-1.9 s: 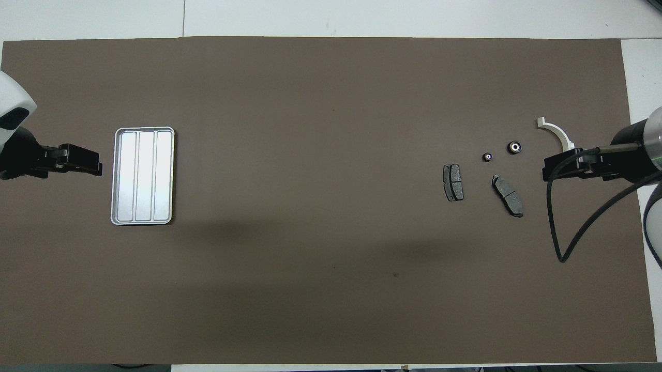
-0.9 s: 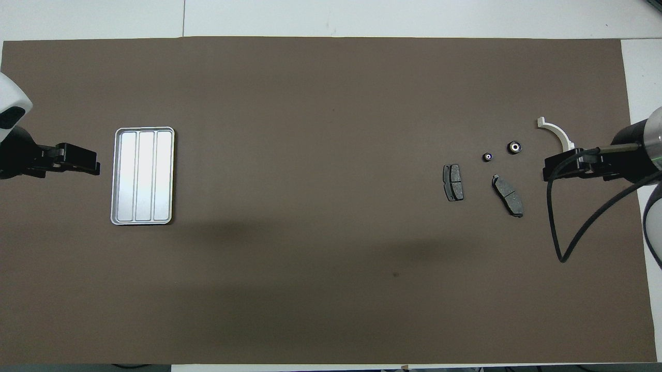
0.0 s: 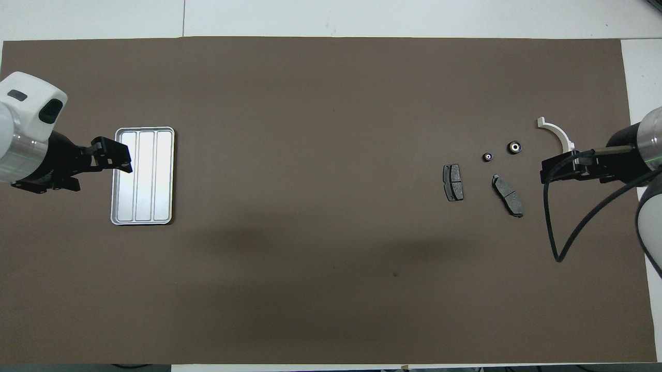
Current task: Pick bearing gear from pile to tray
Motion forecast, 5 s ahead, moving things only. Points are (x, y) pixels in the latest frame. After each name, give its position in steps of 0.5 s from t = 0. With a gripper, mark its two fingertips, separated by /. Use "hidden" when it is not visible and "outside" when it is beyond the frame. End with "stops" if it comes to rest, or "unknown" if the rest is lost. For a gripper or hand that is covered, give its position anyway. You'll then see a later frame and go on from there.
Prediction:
robot's left gripper: (126, 166)/(77, 184) (170, 163)/(126, 186) (209, 157)/(172, 183) (232, 160)/(198, 186) (236, 160)/(204, 185) (258, 162)/(228, 187) (257, 161)/(227, 187) (257, 159)/(226, 185) stops
robot's right gripper: (600, 176)/(545, 177) (604, 162)/(551, 161) (568, 142)/(522, 141) (551, 130)/(511, 131) (537, 129)/(500, 131) (535, 130)/(499, 133) (532, 136)/(497, 139) (525, 143)/(499, 146) (519, 141)/(506, 143) (513, 115)/(498, 116) (411, 144)/(395, 141)

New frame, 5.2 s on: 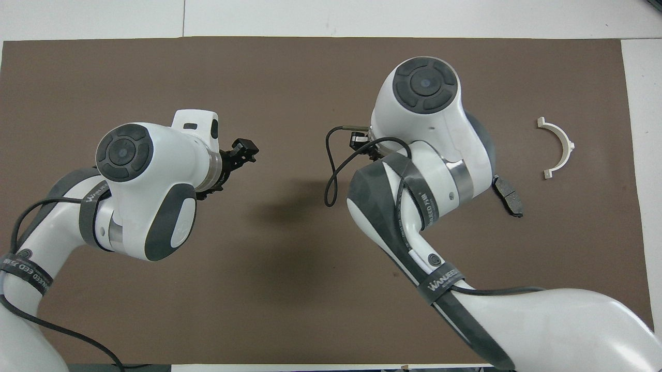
robot's left gripper: (250, 157)/(220, 183) (217, 143)/(188, 172) (218, 144)/(188, 173) (223, 145)/(194, 173) (226, 147)/(197, 174) (235, 149)/(205, 176) (304, 156)/(272, 178) (344, 177)/(313, 196) (340, 179)/(310, 198) stops
robot's right gripper: (389, 156)/(374, 154) (352, 182)/(338, 179) (330, 195)/(317, 191) (334, 195)/(321, 192) (338, 196)/(323, 191) (368, 163)/(339, 155) (463, 126)/(430, 123) (538, 126)/(495, 125) (594, 136)/(541, 141) (638, 150)/(579, 154) (627, 155)/(569, 161)

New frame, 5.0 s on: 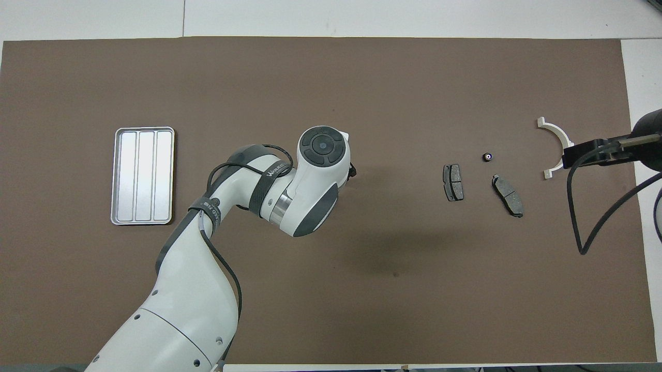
robot's left gripper: (340, 181)/(311, 200) (340, 182)/(311, 202) (341, 188)/(314, 206) (334, 193)/(323, 200) (331, 191)/(320, 199) (285, 177)/(273, 185) (206, 182)/(192, 188) (154, 183)/(141, 187) (160, 190)/(148, 195) (155, 193)/(142, 197) (157, 197)/(143, 201)
robot's right gripper: (626, 155)/(568, 161) (628, 157)/(570, 163) (629, 163)/(572, 167) (630, 165)/(573, 166) (631, 164)/(573, 166) (612, 158)/(558, 160) (557, 140)/(513, 142) (524, 135)/(484, 138) (515, 136)/(477, 139) (509, 141)/(472, 144) (502, 149)/(469, 152)

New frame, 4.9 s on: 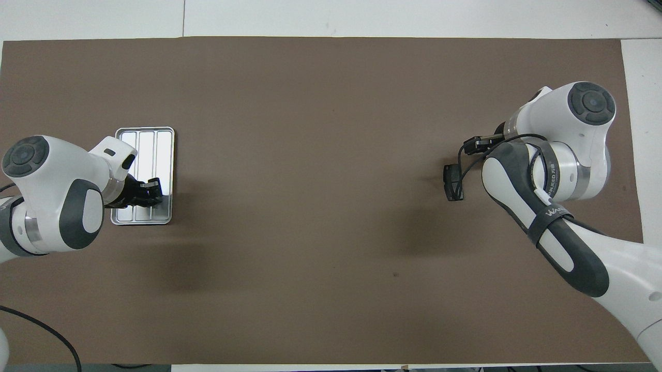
robot's left gripper: (157, 197)/(144, 201) (160, 194)/(136, 201) (154, 183)/(128, 191) (166, 179)/(130, 191) (182, 176)/(147, 191) (187, 176)/(152, 191) (190, 177)/(155, 192) (197, 175)/(162, 191) (204, 172)/(170, 189) (245, 168)/(211, 187) (313, 165)/(281, 184)
robot's right gripper: (503, 148)/(470, 150) (501, 153)/(469, 157) (495, 157)/(476, 159) (489, 146)/(480, 147) (443, 137)/(432, 136) (359, 175)/(349, 172) (342, 185)/(333, 183) (334, 191)/(326, 189) (349, 189)/(323, 182) (436, 123)/(394, 118) (578, 111)/(529, 121)

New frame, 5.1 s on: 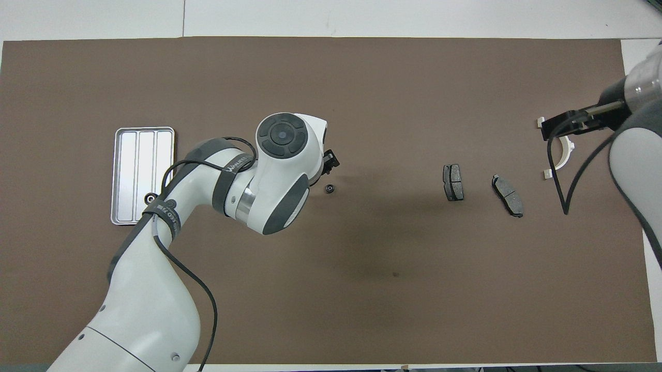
robot's left gripper: (323, 169)/(291, 187) (342, 187)/(313, 203) (338, 184)/(314, 199) (338, 184)/(320, 195) (334, 186)/(327, 191) (313, 175)/(306, 180) (233, 174)/(225, 178) (154, 176)/(145, 180) (134, 180)/(125, 183) (136, 188)/(127, 191) (134, 188)/(125, 192)
robot's right gripper: (597, 122)/(546, 133) (613, 174)/(559, 181) (622, 168)/(566, 173) (635, 160)/(577, 164) (631, 161)/(574, 163) (636, 162)/(578, 162) stops

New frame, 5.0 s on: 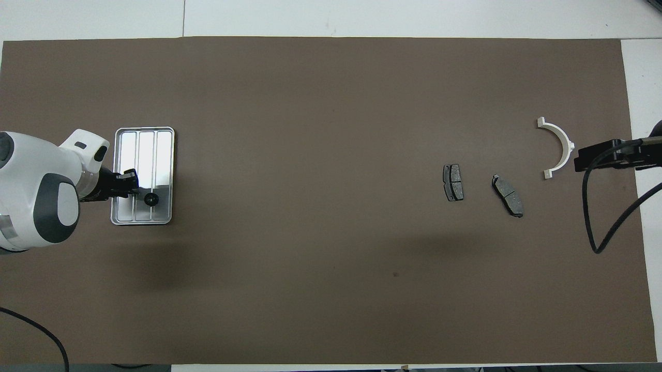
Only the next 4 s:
robot's left gripper: (133, 188)/(125, 192) (135, 188)/(122, 193) (137, 182)/(111, 192) (116, 177)/(76, 192) (83, 175)/(36, 192) (72, 180)/(23, 198) (84, 156)/(36, 172) (95, 163)/(46, 177) (86, 165)/(35, 180)

